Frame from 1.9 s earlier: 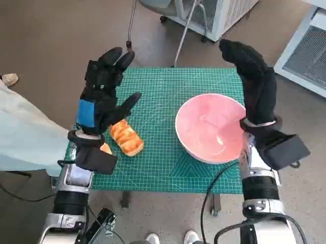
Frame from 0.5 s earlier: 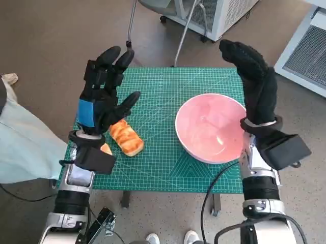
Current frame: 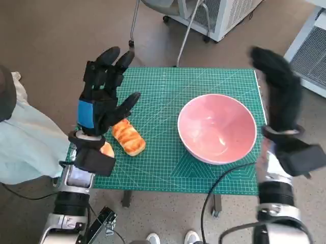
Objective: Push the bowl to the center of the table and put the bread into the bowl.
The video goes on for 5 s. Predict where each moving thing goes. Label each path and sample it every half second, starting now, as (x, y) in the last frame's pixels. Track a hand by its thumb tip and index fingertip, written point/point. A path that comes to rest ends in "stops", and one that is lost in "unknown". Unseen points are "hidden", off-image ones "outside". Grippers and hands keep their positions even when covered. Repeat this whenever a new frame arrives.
pink bowl: (213, 128) (213, 128) (213, 128) (211, 128) (201, 125) (188, 119) (184, 118) stops
hand on the left: (139, 94)/(118, 48) (138, 95)/(118, 50) (139, 95)/(119, 50) (135, 96)/(114, 52) (129, 98)/(108, 56) (125, 100)/(103, 59) (121, 100)/(98, 60) (116, 107)/(101, 66) (103, 128)/(110, 85) (102, 139)/(122, 100) (109, 140)/(130, 107)
hand on the right: (296, 77)/(253, 49) (324, 112)/(295, 84) (301, 119)/(278, 103) (287, 107)/(265, 96) (278, 97)/(254, 87) (266, 88)/(243, 78) (261, 85)/(237, 77) (265, 76)/(241, 66) (280, 54)/(247, 34) (276, 61)/(227, 32) (273, 65)/(224, 37)

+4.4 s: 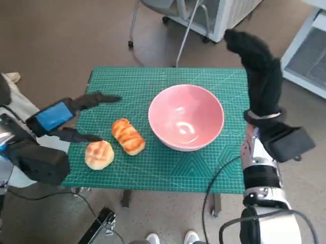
long striped bread roll: (126, 137) (126, 137) (126, 137) (126, 137) (126, 138) (126, 138) (124, 137) (121, 112) (123, 61) (151, 64) (182, 92)
hand on the left: (101, 139)/(120, 99) (107, 140)/(128, 105) (114, 140)/(137, 112) (120, 141)/(145, 118) (120, 146)/(144, 128) (119, 146)/(140, 130) (117, 143)/(137, 130) (114, 121)/(133, 102) (117, 76)/(134, 43) (144, 78)/(165, 49) (173, 103)/(197, 83)
hand on the right: (277, 60)/(228, 32) (274, 64)/(225, 36) (271, 68)/(222, 41) (268, 73)/(219, 46) (269, 74)/(221, 47) (269, 75)/(222, 48) (269, 76)/(221, 49) (269, 76)/(221, 49) (271, 76)/(222, 48) (272, 77)/(223, 49) (273, 79)/(224, 51)

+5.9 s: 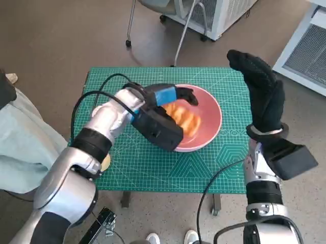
long striped bread roll: (182, 118) (182, 122) (182, 125) stops
round bread bun: (96, 159) (96, 159) (96, 159) (96, 159) (96, 159) (96, 159) (96, 159) (95, 159) (94, 153) (98, 119) (131, 83)
hand on the left: (172, 120)/(196, 104) (147, 121)/(170, 90) (122, 121)/(143, 76) (91, 144)/(112, 98) (83, 163)/(104, 121) (87, 171)/(108, 133) (89, 171)/(111, 140) (90, 170)/(111, 148) (91, 163)/(109, 146) (96, 131)/(113, 110) (128, 99)/(148, 74)
hand on the right: (280, 81)/(230, 52) (278, 80)/(228, 52) (277, 80)/(226, 52) (273, 79)/(223, 53) (268, 78)/(220, 54) (268, 76)/(218, 53) (269, 74)/(219, 51) (271, 74)/(220, 51) (272, 74)/(221, 50) stops

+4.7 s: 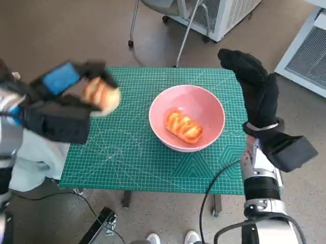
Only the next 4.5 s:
round bread bun: (101, 96) (150, 74) (180, 98) (189, 109) stops
hand on the left: (100, 109)/(116, 86) (147, 91)/(169, 67) (177, 112)/(196, 95) (185, 118)/(209, 98) (187, 121)/(209, 90) (170, 108)/(180, 69) (148, 83)/(134, 25) (141, 94)/(128, 44) (131, 91)/(115, 43) (128, 91)/(111, 43)
hand on the right: (273, 75)/(222, 51) (274, 75)/(223, 50) (277, 76)/(226, 50) (282, 78)/(230, 51) (284, 79)/(232, 51) (284, 77)/(232, 49) (284, 67)/(231, 41) (282, 61)/(228, 37) stops

